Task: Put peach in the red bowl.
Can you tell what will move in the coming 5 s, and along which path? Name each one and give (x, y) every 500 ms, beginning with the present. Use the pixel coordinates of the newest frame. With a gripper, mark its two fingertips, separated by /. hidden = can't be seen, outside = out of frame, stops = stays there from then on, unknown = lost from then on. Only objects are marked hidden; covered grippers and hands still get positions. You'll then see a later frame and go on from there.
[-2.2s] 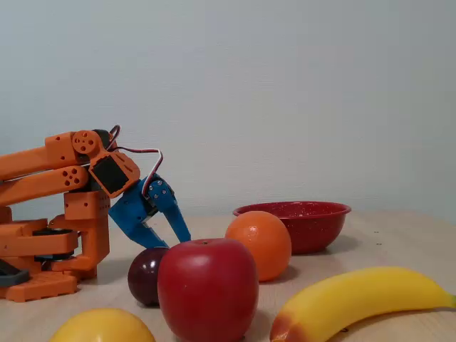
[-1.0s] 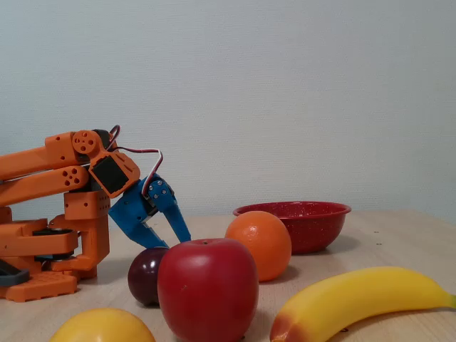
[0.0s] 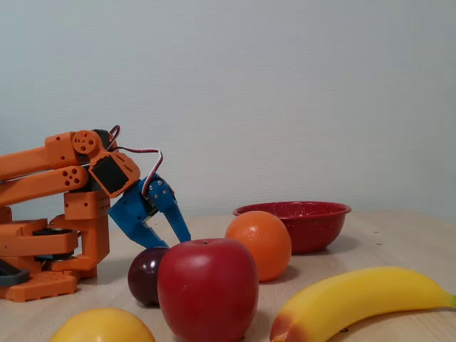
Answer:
gripper: (180, 279)/(180, 279) (180, 279)/(180, 279) (180, 279)/(180, 279) (181, 271)/(181, 271) (165, 221)/(165, 221) (154, 175)/(154, 175) (154, 167)/(154, 167) (142, 174)/(142, 174) (112, 204)/(112, 204) (59, 241)/(113, 234) (12, 291)/(109, 289)

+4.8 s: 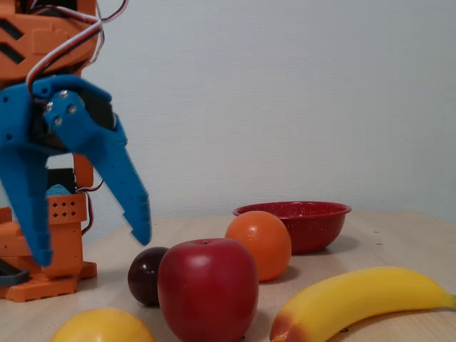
yellow peach: (102, 336) (102, 336) (102, 336) (99, 336) (97, 336) (97, 335) (96, 335) (96, 335) (98, 335) (100, 332) (104, 305)
gripper: (47, 263)/(130, 256) (14, 324)/(118, 326) outside outside outside outside outside outside outside outside outside

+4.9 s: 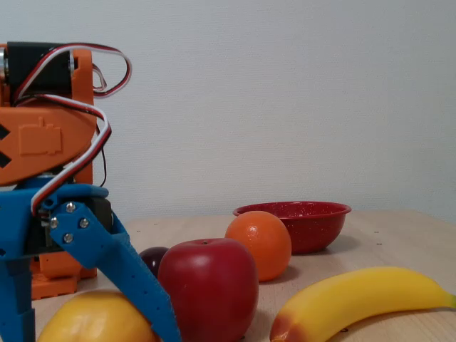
yellow peach: (99, 327) (125, 217) (171, 141) (233, 128) (273, 131) (313, 133) (294, 153) (275, 186) (276, 202) (274, 212) (273, 223)
gripper: outside (69, 235)/(185, 213) (117, 165)/(218, 141) (207, 169)/(289, 146) (282, 197)/(340, 170) (305, 156)/(335, 127) (288, 165)/(308, 140) (274, 199)/(293, 181) (271, 215)/(289, 201) (267, 228)/(282, 217) (267, 226)/(281, 215)

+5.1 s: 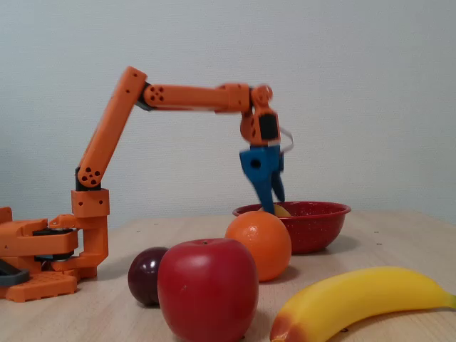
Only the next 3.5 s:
gripper: (269, 220)/(283, 209) (269, 181)/(269, 181) (251, 149)/(251, 149) (197, 152)/(197, 152) (165, 179)/(165, 179) (181, 213)/(181, 213) (201, 256)/(201, 256) (203, 268)/(203, 268)

